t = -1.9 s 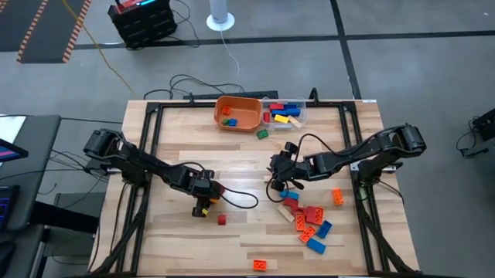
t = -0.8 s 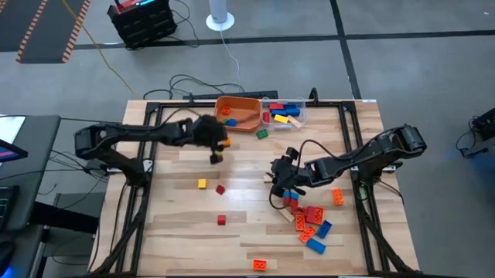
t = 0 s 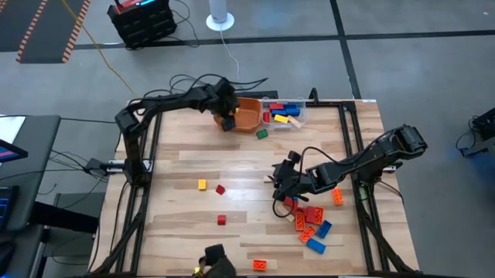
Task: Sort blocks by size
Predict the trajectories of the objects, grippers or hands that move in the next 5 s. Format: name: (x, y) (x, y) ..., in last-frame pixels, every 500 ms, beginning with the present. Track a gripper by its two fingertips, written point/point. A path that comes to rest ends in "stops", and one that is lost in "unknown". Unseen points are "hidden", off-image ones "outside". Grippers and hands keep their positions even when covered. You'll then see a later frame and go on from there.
green studded brick: (262, 134) (262, 134) (262, 134) (262, 135) (258, 146) (254, 160) (249, 170) (245, 167) (245, 167) (240, 166) (230, 163)
robot's left gripper: (231, 111)/(235, 120) (241, 137)/(241, 149) (221, 149)/(223, 162) (213, 150)/(216, 163) (214, 149)/(216, 162) (213, 149)/(216, 162) (214, 149)/(216, 162) (210, 152)/(213, 164) (210, 152)/(212, 164) (210, 152)/(212, 164) (213, 156)/(215, 168)
robot's right gripper: (268, 176)/(272, 165) (266, 161)/(271, 151) (256, 145)/(262, 137) (255, 138)/(261, 131) (256, 144)/(261, 136) (252, 162)/(253, 153) (249, 180)/(247, 166) (251, 176)/(249, 163) (246, 172)/(243, 159) stops

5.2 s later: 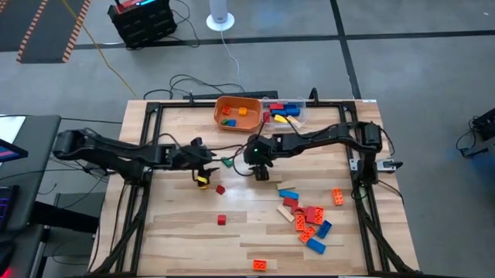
green studded brick: (227, 162) (227, 162) (227, 162) (228, 152) (230, 115) hidden (230, 120) stops
robot's left gripper: (217, 155)/(220, 168) (229, 154)/(228, 166) (229, 158)/(226, 168) (228, 155)/(228, 158) (231, 111)/(232, 114) (227, 112)/(230, 120) (221, 163)/(221, 173) (205, 171)/(206, 182) (204, 177)/(205, 192) (205, 179)/(205, 192) (213, 166)/(214, 173)
robot's right gripper: (249, 169)/(248, 156) (260, 168)/(261, 154) (263, 172)/(266, 158) stops

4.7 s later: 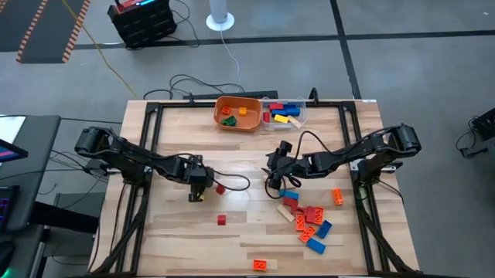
small red cube: (220, 189) (220, 189) (220, 189) (220, 189) hidden hidden (220, 189) (220, 189) (220, 186) (222, 173) (224, 163)
robot's left gripper: (206, 176)/(205, 185) (223, 148)/(224, 155) (226, 113)/(228, 120) (226, 115)/(230, 125) (225, 165)/(227, 177) (227, 174)/(230, 186) (223, 176)/(227, 188) (225, 179)/(230, 190) (223, 180)/(228, 189) (225, 182)/(227, 187) (231, 149)/(233, 154)

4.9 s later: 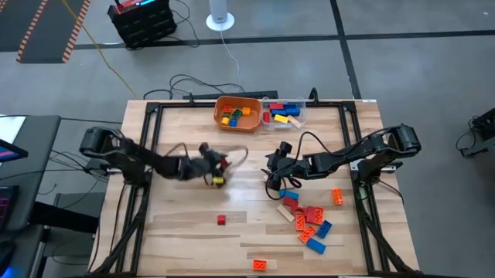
small red cube: (224, 163) hidden hidden hidden hidden hidden (230, 123) stops
plain wooden block: (272, 178) (272, 178) (272, 178) (272, 178) (272, 179) (272, 179) (272, 179) hidden hidden hidden (294, 117)
robot's left gripper: (229, 156)/(232, 162) (235, 121)/(239, 126) (234, 111)/(239, 118) (241, 128)/(244, 139) (229, 141)/(232, 153) (224, 148)/(227, 160) stops
robot's right gripper: (261, 170)/(265, 156) (260, 169)/(265, 155) (261, 169)/(266, 156) (266, 188)/(266, 174) (268, 184)/(269, 171) (272, 184)/(272, 171) (275, 183)/(275, 177) (270, 167)/(270, 160) (274, 117)/(277, 111) (280, 114)/(283, 106) (270, 156)/(271, 146)

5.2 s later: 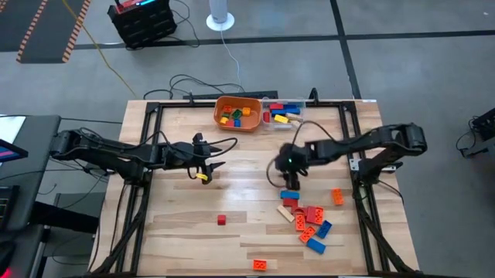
plain wooden block: (289, 186) (289, 186) (289, 185) (292, 178) (287, 168) hidden hidden (299, 110) stops
robot's right gripper: (278, 177)/(278, 167) (283, 189)/(283, 180) (287, 187)/(288, 177) (288, 181)/(289, 174) (279, 170)/(280, 164) (275, 116)/(278, 109) (279, 112)/(283, 105) (274, 151)/(275, 140) (279, 192)/(280, 181) (282, 206)/(282, 194) (283, 205)/(284, 194)

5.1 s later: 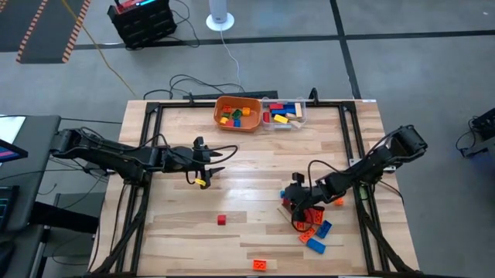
red rectangular block: (289, 202) (286, 164) (282, 126) (282, 118) stops
long light blue block: (289, 194) (290, 190) (291, 187) (292, 186) (292, 186) (292, 186) (292, 186) (291, 184) (288, 172) (284, 159) (282, 152)
robot's right gripper: (284, 204)/(284, 194) (280, 189)/(280, 181) (272, 129)/(277, 121) (277, 113)/(283, 107) (266, 142)/(268, 133) (272, 179)/(273, 169) (280, 191)/(281, 178) (283, 190)/(285, 178) (285, 192)/(286, 181) (283, 186)/(284, 180) (274, 125)/(277, 119)

